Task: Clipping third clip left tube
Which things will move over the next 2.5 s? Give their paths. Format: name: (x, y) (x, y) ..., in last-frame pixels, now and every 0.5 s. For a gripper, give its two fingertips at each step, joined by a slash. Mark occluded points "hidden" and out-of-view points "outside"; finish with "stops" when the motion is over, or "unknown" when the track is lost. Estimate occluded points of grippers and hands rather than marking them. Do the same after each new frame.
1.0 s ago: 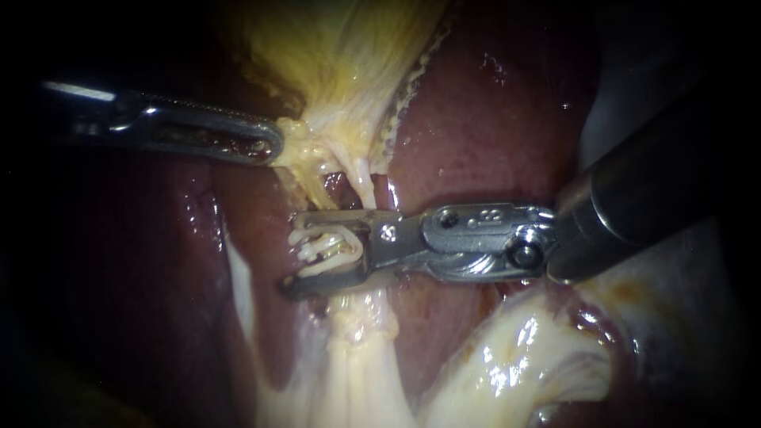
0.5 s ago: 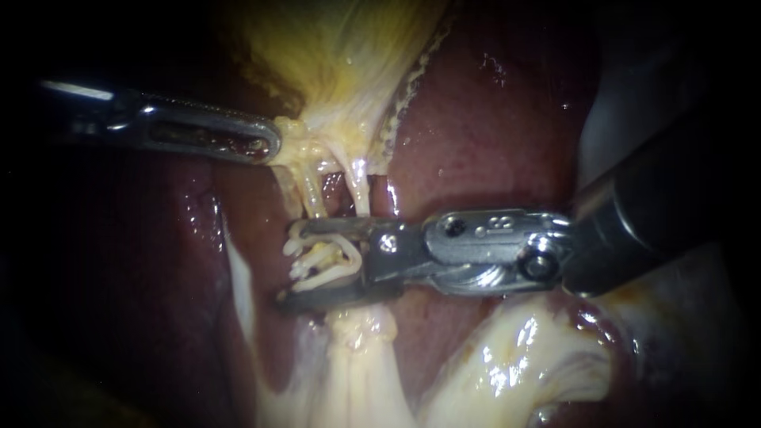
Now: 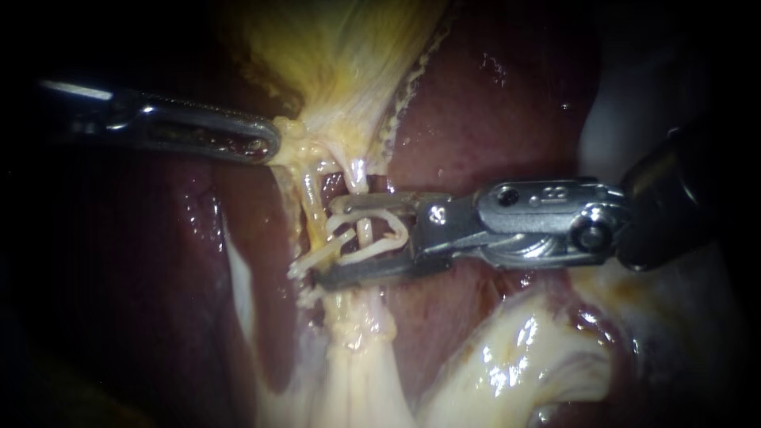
white surgical clip: (372, 235) (353, 221) (329, 220) (313, 213) (302, 200) (292, 188)
right gripper (clip applier): (331, 204)/(316, 281) (319, 195)/(300, 260) (296, 195)/(271, 256) (278, 191)/(256, 243) (265, 185)/(251, 225) (252, 178)/(246, 207)

